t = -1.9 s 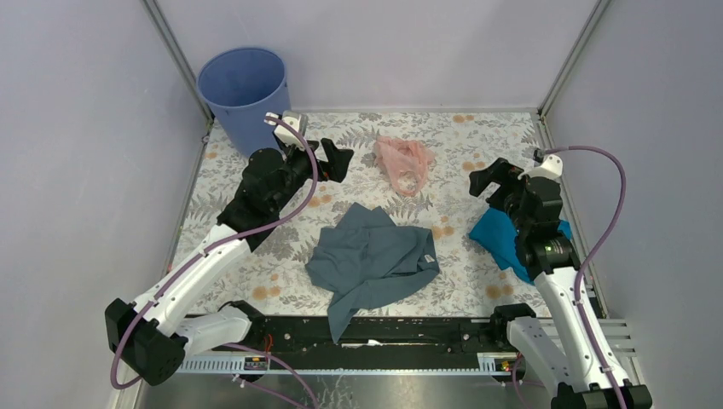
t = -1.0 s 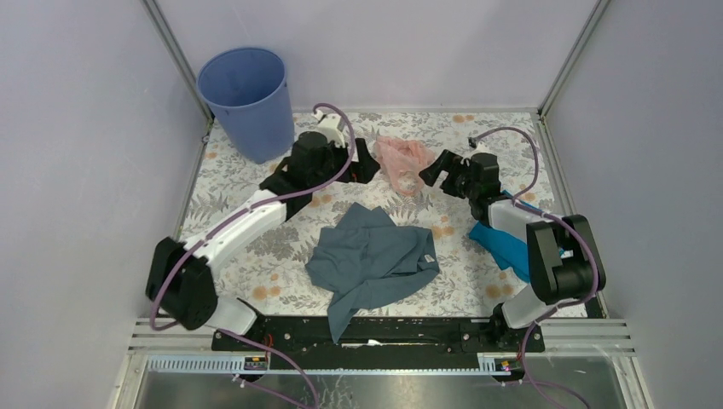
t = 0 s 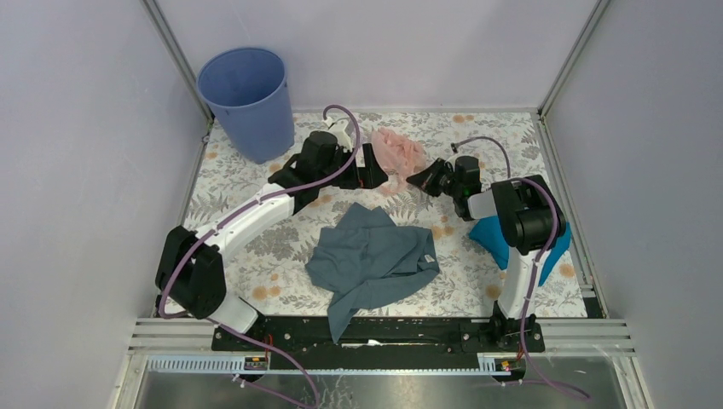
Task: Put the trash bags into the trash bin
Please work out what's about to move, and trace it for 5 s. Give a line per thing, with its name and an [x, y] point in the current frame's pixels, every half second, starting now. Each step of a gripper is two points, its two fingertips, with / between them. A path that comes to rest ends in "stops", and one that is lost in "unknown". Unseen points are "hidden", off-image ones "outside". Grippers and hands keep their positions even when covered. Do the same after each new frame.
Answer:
pink plastic trash bag: [396, 156] [392, 158] [386, 164] [380, 168] [371, 164] [368, 168] [368, 158] [379, 141] [369, 166] stops
robot's left gripper: [361, 177]/[387, 177] [361, 179]/[380, 168] [373, 196]/[384, 179] [368, 184]/[369, 183] [350, 167]/[350, 167] [346, 176]/[347, 176] [361, 146]/[361, 146] [337, 168]/[337, 168] [340, 195]/[340, 195] stops
robot's right gripper: [407, 179]/[407, 179] [401, 169]/[401, 169] [392, 171]/[392, 171] [388, 191]/[392, 195] [396, 152]/[420, 156] [375, 168]/[393, 172] [383, 162]/[383, 162] [398, 153]/[415, 153] [394, 168]/[417, 169] [373, 132]/[394, 136] [368, 157]/[371, 157]

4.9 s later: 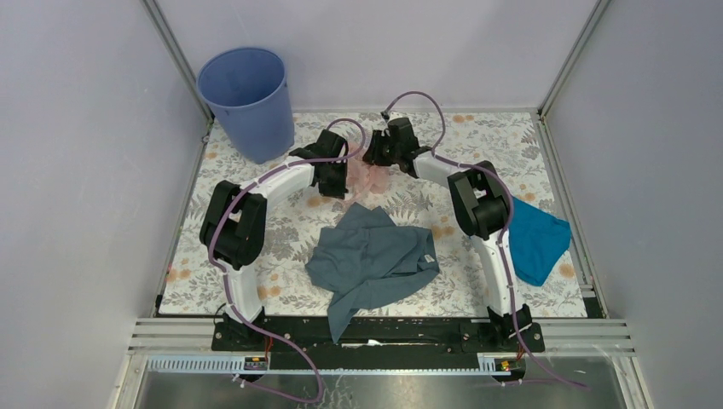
pink plastic trash bag: [366, 172] [376, 151] [377, 163] [371, 176] [368, 175] [367, 174] [366, 174] [362, 177] [363, 160] [380, 167] [389, 171]
robot's left gripper: [343, 197]/[343, 197] [338, 173]/[338, 173] [341, 178]/[341, 178] [329, 184]/[329, 184] [310, 175]/[337, 172] [384, 171]/[416, 178] [384, 179]/[407, 187] [371, 175]/[371, 175] [367, 150]/[367, 150] [379, 152]/[379, 152] [381, 151]/[381, 151]
robot's right gripper: [365, 158]/[370, 158] [413, 118]/[413, 118] [387, 139]/[412, 143] [421, 166]/[440, 177] [417, 172]/[433, 183] [443, 171]/[459, 183] [444, 171]/[459, 183] [441, 172]/[455, 184] [408, 168]/[419, 178] [412, 185]/[416, 196] [416, 177]/[418, 186]

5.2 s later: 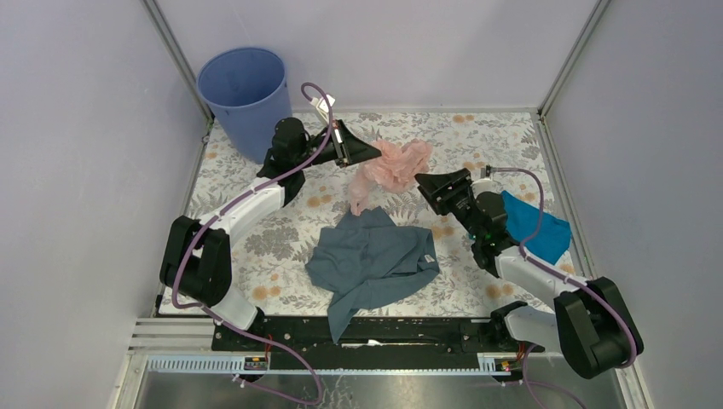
pink plastic trash bag: [389, 171] [395, 171] [380, 170] [367, 145] [378, 164] [375, 170] [381, 174] [375, 171] [376, 172] [378, 172] [397, 105]
robot's left gripper: [382, 152]/[382, 152] [387, 159]/[387, 159] [356, 147]/[356, 147] [353, 155]/[353, 155] [357, 175]/[380, 173] [380, 143]/[382, 143] [396, 179]/[400, 177] [355, 149]/[380, 146] [317, 188]/[341, 181] [317, 191]/[331, 188] [347, 114]/[347, 114]
robot's right gripper: [417, 174]/[420, 185] [407, 172]/[410, 179] [406, 160]/[407, 160] [384, 129]/[384, 129] [408, 148]/[408, 148] [404, 149]/[404, 149] [404, 122]/[404, 122] [409, 137]/[409, 137] [410, 141]/[410, 141] [410, 143]/[410, 143] [423, 114]/[423, 114]

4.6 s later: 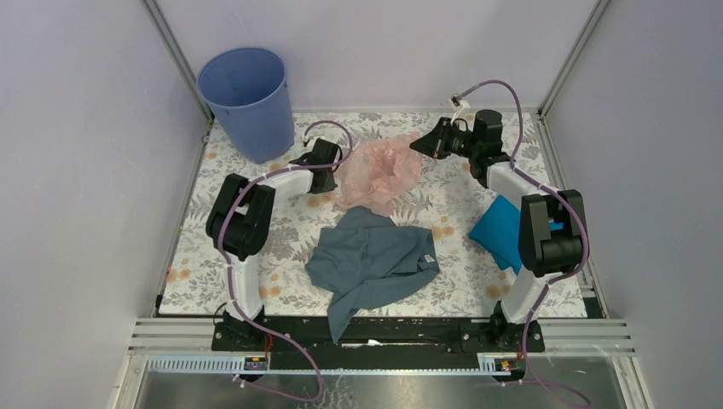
pink plastic trash bag: [378, 172] [404, 80] [399, 112] [397, 105] [391, 100] [406, 97] [405, 92] [383, 131] [376, 152] [369, 173] [366, 176]
robot's left gripper: [323, 188]/[326, 187] [358, 67]/[358, 67] [356, 143]/[356, 143] [351, 45]/[351, 45] [344, 191]/[344, 191] [296, 58]/[296, 58] [339, 197]/[339, 197] [332, 117]/[332, 117] [342, 140]/[342, 140] [381, 153]/[381, 153] [387, 145]/[387, 145]
robot's right gripper: [410, 145]/[410, 145] [433, 68]/[433, 68] [432, 146]/[432, 146] [438, 59]/[438, 59] [413, 184]/[413, 184] [475, 83]/[475, 83] [415, 199]/[415, 199] [433, 145]/[433, 145] [406, 149]/[406, 149] [395, 167]/[396, 167] [382, 165]/[384, 165]

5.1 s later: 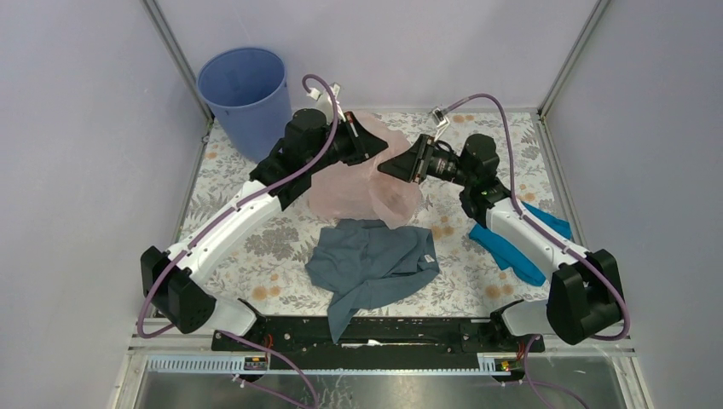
pink plastic trash bag: [365, 175] [365, 174] [382, 166] [425, 179] [449, 194] [448, 194] [444, 193] [439, 193] [449, 190] [459, 166] [421, 120]
blue trash bin: [247, 102] [247, 102] [247, 102] [247, 102] [247, 102] [251, 104] [267, 110] [294, 119] [331, 133] [346, 141] [347, 141]
robot's left gripper: [387, 143]/[387, 143] [390, 148]/[391, 148] [286, 109]/[319, 100] [265, 85]/[298, 79] [268, 86]/[287, 85] [275, 88]/[282, 88] [292, 92]/[294, 92] [342, 104]/[343, 104] [382, 131]/[383, 131] [379, 121]/[407, 131] [288, 141]/[324, 154]
robot's right gripper: [378, 166]/[381, 165] [368, 168]/[369, 168] [399, 157]/[399, 157] [435, 158]/[435, 158] [435, 164]/[435, 164] [436, 164]/[436, 164] [437, 164]/[437, 164] [443, 164]/[443, 164] [463, 160]/[463, 160] [480, 128]/[480, 128] outside

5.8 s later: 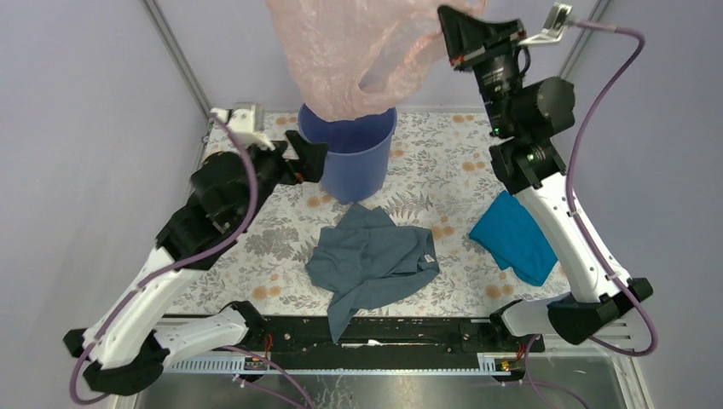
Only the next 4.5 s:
pink plastic trash bag: [361, 47] [356, 91] [368, 96] [367, 108] [361, 122] [352, 128] [351, 133] [350, 132] [352, 122] [356, 107]
robot's left gripper: [290, 143]/[328, 145] [293, 129]/[331, 128] [292, 71]/[331, 65] [331, 109]/[358, 105] [328, 106]/[359, 103] [340, 39]/[364, 37] [387, 80]/[402, 83] [379, 94]/[379, 94] [304, 88]/[317, 85] [270, 118]/[302, 113]
robot's right gripper: [441, 5]/[441, 5] [422, 88]/[422, 88] [420, 87]/[420, 87] [404, 97]/[404, 97] [377, 121]/[377, 121] [362, 137]/[362, 137] [358, 138]/[358, 138] [357, 132]/[357, 132] [364, 111]/[364, 111] [353, 58]/[353, 58]

